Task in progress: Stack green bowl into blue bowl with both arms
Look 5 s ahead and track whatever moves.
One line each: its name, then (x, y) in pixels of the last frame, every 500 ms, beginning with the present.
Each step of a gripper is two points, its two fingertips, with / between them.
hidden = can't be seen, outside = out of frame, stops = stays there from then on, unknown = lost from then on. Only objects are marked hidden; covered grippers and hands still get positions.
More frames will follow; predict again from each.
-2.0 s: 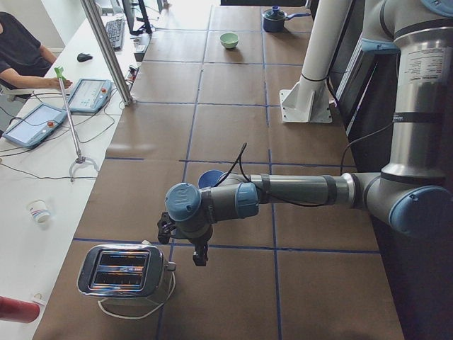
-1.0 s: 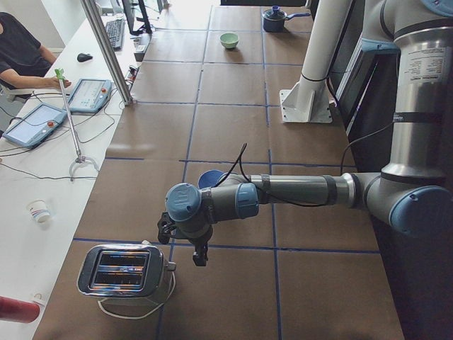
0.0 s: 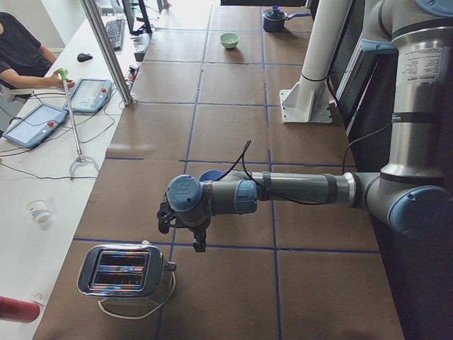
blue bowl: (212, 182) (212, 182) (212, 183) (213, 185) (213, 186) (208, 171) (200, 142) (207, 123) (217, 106) (222, 100) (222, 100)
robot's left gripper: (204, 245)/(205, 219) (211, 226)/(209, 203) (218, 213)/(215, 193) (219, 208)/(217, 189) (219, 206)/(217, 191) (217, 194)/(217, 193) (208, 157)/(208, 156) (220, 117)/(220, 116) (228, 106)/(228, 105) (229, 105)/(227, 101) (222, 97)/(216, 84)

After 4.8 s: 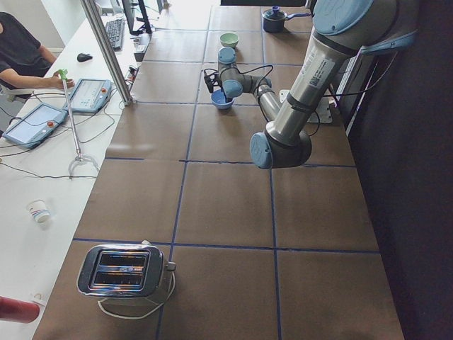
green bowl: (229, 40) (229, 40) (229, 40) (229, 40) (229, 40) (225, 39) (217, 37) (211, 40) (213, 57) (215, 74) (218, 83)
robot's left gripper: (227, 101)/(223, 92) (215, 94)/(208, 80) (214, 98)/(208, 82) (212, 101)/(207, 85) (212, 101)/(206, 85) (212, 101)/(206, 85) (212, 113)/(208, 97) (207, 131)/(203, 116) (198, 142)/(195, 127) (186, 164)/(187, 148) (180, 174)/(182, 158)
robot's right gripper: (222, 4)/outside (221, 7)/(221, 3) (223, 25)/(225, 22) (226, 35)/(228, 32) (228, 38)/(229, 35) (228, 39)/(229, 38) (222, 36)/(223, 36) (210, 37)/(210, 37) (207, 54)/(207, 54) (212, 73)/(212, 73) (221, 82)/(221, 82)

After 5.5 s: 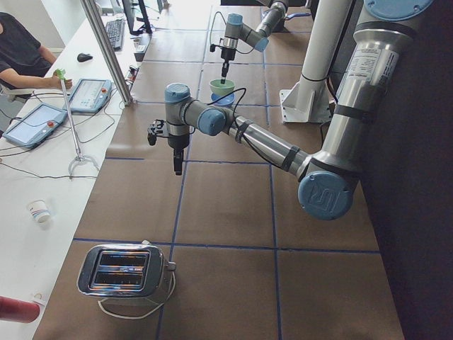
robot's left gripper: (179, 175)/(181, 159) (179, 176)/(181, 160) (180, 178)/(182, 162) (178, 193)/(183, 174) (174, 229)/(181, 206) (189, 257)/(194, 231) (196, 264)/(201, 238) (201, 267)/(205, 241) (202, 268)/(206, 242) (201, 266)/(205, 239) (201, 262)/(204, 235)
robot's right gripper: (222, 84)/(222, 83) (219, 82)/(220, 81) (214, 77)/(217, 75) (208, 63)/(208, 58) (208, 37)/(205, 31) (215, 16)/(213, 11) (222, 13)/(221, 8) (228, 7)/(228, 3) stops

